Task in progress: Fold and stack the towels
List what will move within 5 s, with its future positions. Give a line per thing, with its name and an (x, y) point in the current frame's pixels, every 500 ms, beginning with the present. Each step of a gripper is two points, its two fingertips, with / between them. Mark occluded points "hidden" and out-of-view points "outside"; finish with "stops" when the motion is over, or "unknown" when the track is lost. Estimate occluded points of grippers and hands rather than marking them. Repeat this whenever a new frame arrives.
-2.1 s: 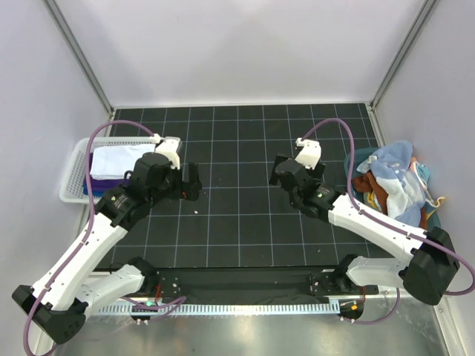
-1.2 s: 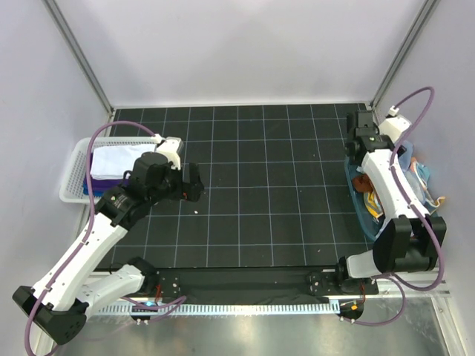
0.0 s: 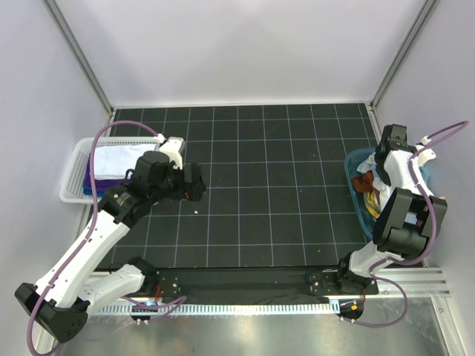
light blue bear-print towel: (394, 181) (391, 178) (325, 130) (277, 188) (283, 201) (283, 202) (283, 199) (282, 202) (279, 210) (278, 215) (278, 215)
robot's left gripper: (179, 182)/(205, 187) (178, 182)/(204, 186) (173, 181)/(200, 182) (174, 182)/(199, 178) (217, 197)/(239, 193) (227, 199)/(248, 195) (232, 200)/(252, 197) (242, 188)/(261, 186) (230, 166)/(249, 163) (230, 193)/(244, 191) (226, 204)/(240, 201)
robot's right gripper: (389, 182)/(390, 183) (393, 149)/(393, 149) (329, 110)/(329, 110) (284, 190)/(288, 191) (272, 162)/(292, 162) (275, 174)/(289, 174) (277, 173)/(277, 173) (285, 133)/(286, 133) (282, 169)/(288, 169) (285, 175)/(301, 175) (272, 184)/(283, 183)

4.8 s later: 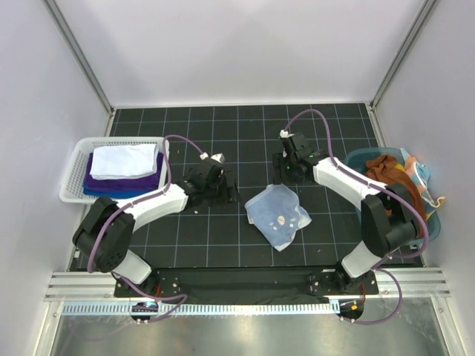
light blue bear-print towel: (278, 215) (278, 215) (278, 215) (278, 215) (278, 215) (278, 215) (278, 215) (279, 212) (282, 201) (284, 200) (290, 203)
robot's left gripper: (227, 201)/(240, 199) (227, 206)/(241, 204) (228, 206)/(242, 204) (228, 208)/(243, 205) (230, 208)/(246, 205) (232, 208)/(247, 206) (232, 208)/(247, 206) (233, 208)/(248, 206) (237, 206)/(251, 205) (246, 202)/(259, 199) (253, 199)/(263, 195)
robot's right gripper: (274, 182)/(288, 181) (276, 182)/(278, 182) (278, 186)/(290, 185) (283, 190)/(283, 190) (277, 184)/(289, 184) (279, 193)/(284, 193) (278, 196)/(287, 195) (283, 195)/(283, 195) (286, 170)/(286, 170) (296, 171)/(296, 171) (311, 182)/(311, 182)

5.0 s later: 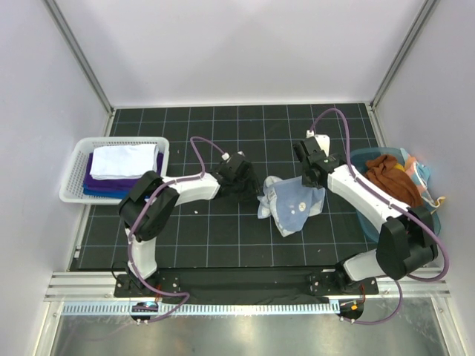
light blue bear-print towel: (291, 203) (292, 204) (292, 204) (292, 204) (289, 203) (277, 208) (275, 209) (273, 209) (273, 208) (271, 189) (268, 167)
robot's left gripper: (253, 199)/(263, 195) (256, 200)/(267, 196) (260, 199)/(268, 196) (264, 195)/(264, 195) (253, 181)/(253, 181) (237, 202)/(237, 202) (232, 206)/(232, 206) (230, 205)/(230, 205) (231, 199)/(231, 199) (231, 183)/(231, 183) (222, 141)/(222, 141)
robot's right gripper: (313, 183)/(313, 183) (316, 189)/(316, 189) (315, 190)/(315, 190) (316, 190)/(316, 190) (311, 190)/(311, 190) (294, 206)/(301, 207) (295, 192)/(307, 193) (289, 202)/(301, 203) (293, 195)/(293, 195) (297, 178)/(297, 178) (309, 143)/(309, 143)

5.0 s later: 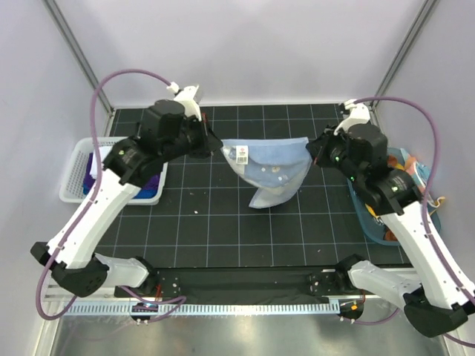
light blue bear-print towel: (269, 167) (264, 166) (256, 171) stops
robot's left gripper: (223, 143)/(223, 143) (214, 133)/(214, 133) (211, 116)/(211, 116) (206, 114)/(220, 109) (201, 141)/(218, 135) (203, 209)/(218, 204) (208, 207)/(221, 203) (212, 207)/(225, 203) (215, 203)/(230, 199) (216, 200)/(232, 196) (219, 211)/(235, 209)
robot's right gripper: (308, 145)/(308, 145) (312, 140)/(312, 140) (291, 129)/(291, 129) (273, 121)/(281, 122) (280, 131)/(297, 135) (288, 200)/(300, 202) (281, 210)/(292, 212) (282, 212)/(291, 214) (282, 204)/(285, 204) (292, 198)/(295, 198) (289, 208)/(298, 208)

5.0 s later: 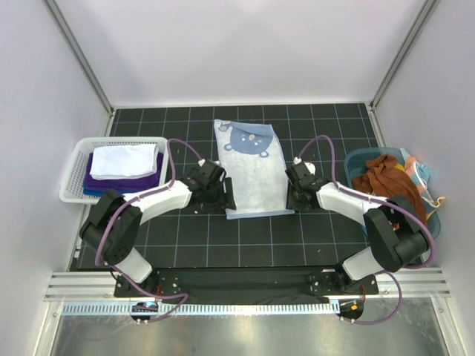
light blue bear-print towel: (253, 171) (254, 172) (255, 181) (254, 193) (254, 198) stops
robot's left gripper: (219, 211)/(235, 208) (219, 215)/(228, 214) (220, 225)/(221, 225) (215, 241)/(216, 241) (213, 191)/(227, 190) (219, 145)/(236, 146) (218, 138)/(234, 140) (223, 137)/(238, 138) (228, 138)/(239, 138) (230, 138)/(237, 138) (232, 138)/(233, 138)
robot's right gripper: (289, 207)/(298, 208) (289, 212)/(292, 212) (287, 227)/(288, 227) (280, 247)/(281, 247) (283, 216)/(299, 218) (289, 155)/(300, 159) (287, 142)/(297, 145) (284, 144)/(293, 147) (283, 145)/(289, 147) (279, 144)/(284, 145) (281, 144)/(282, 144)

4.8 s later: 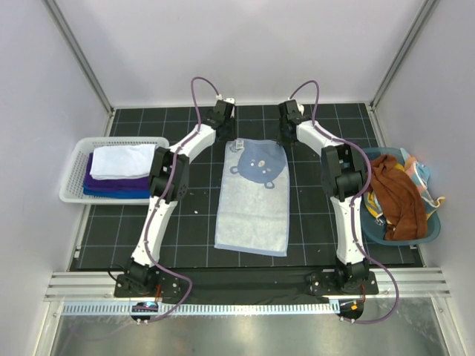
light blue bear-print towel: (254, 198) (253, 197) (252, 187) (252, 188) (252, 200) (252, 208) (252, 210) stops
robot's left gripper: (232, 138)/(233, 138) (230, 137)/(231, 137) (230, 123)/(230, 123) (225, 127)/(226, 127) (225, 162)/(226, 162) (222, 181)/(223, 181) (221, 196)/(221, 196) (219, 201)/(220, 201) (220, 208)/(221, 208) (218, 214)/(219, 214) (216, 208)/(217, 208)
robot's right gripper: (280, 145)/(282, 145) (282, 143)/(283, 143) (283, 131)/(284, 132) (284, 131)/(285, 131) (283, 167)/(284, 167) (287, 188)/(288, 188) (287, 205)/(288, 205) (286, 211)/(287, 211) (287, 217)/(288, 217) (287, 220)/(287, 220) (287, 214)/(288, 214)

